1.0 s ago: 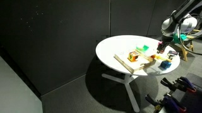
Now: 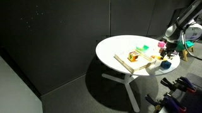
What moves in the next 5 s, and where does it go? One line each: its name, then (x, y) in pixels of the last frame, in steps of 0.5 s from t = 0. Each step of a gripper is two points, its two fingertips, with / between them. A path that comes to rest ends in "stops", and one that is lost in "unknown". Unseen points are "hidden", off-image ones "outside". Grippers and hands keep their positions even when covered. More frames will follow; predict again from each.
blue cube: (166, 65) (166, 65) (166, 65) (166, 65) (166, 65) (166, 62) (164, 57) (159, 51) (154, 48) (148, 48) (142, 49)
gripper: (168, 57)/(162, 59) (168, 58)/(162, 61) (170, 61)/(163, 63) (169, 63)/(164, 65) (168, 63)/(164, 65) (168, 61)/(164, 63) (166, 55)/(163, 57) (161, 50)/(157, 51) (157, 47)/(152, 48) (150, 46)/(146, 47) (144, 48)/(140, 49)

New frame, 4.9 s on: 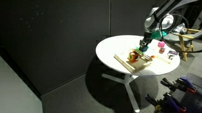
blue cube: (144, 48) (139, 49) (138, 50) (137, 50) stops
gripper: (145, 47)/(142, 49) (141, 48)/(138, 49) (140, 49)/(136, 50) (139, 49)/(136, 50) (139, 49)/(136, 51) (140, 50)/(136, 52) (141, 49)/(135, 52) (141, 49)/(135, 51) (144, 48)/(137, 50) (151, 47)/(144, 49) (159, 47)/(151, 49)

